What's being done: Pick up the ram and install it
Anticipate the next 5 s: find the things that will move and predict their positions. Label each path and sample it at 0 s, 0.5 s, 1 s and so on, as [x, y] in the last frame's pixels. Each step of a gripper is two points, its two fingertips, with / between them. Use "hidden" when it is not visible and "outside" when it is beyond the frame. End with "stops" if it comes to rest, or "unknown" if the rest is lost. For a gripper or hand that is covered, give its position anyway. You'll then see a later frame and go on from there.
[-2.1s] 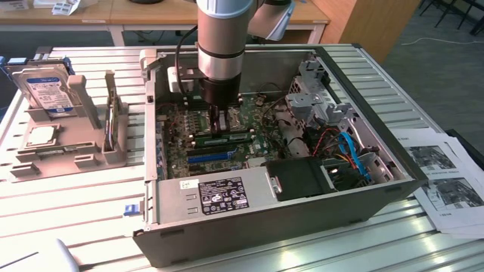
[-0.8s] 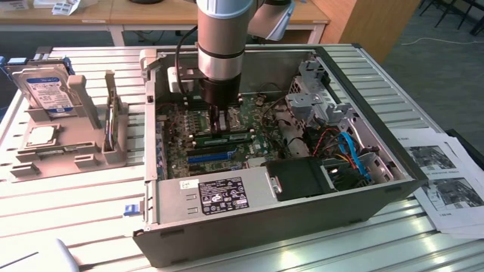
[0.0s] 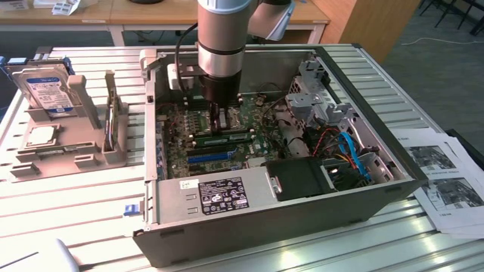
gripper: [230, 140]/[230, 140] [231, 137]/[231, 137] [231, 134]/[231, 134] [231, 131]/[231, 131] [232, 128]/[232, 128] [232, 124]/[232, 124] [233, 121]/[233, 121] [233, 117]/[233, 117] [234, 113]/[234, 113] stops

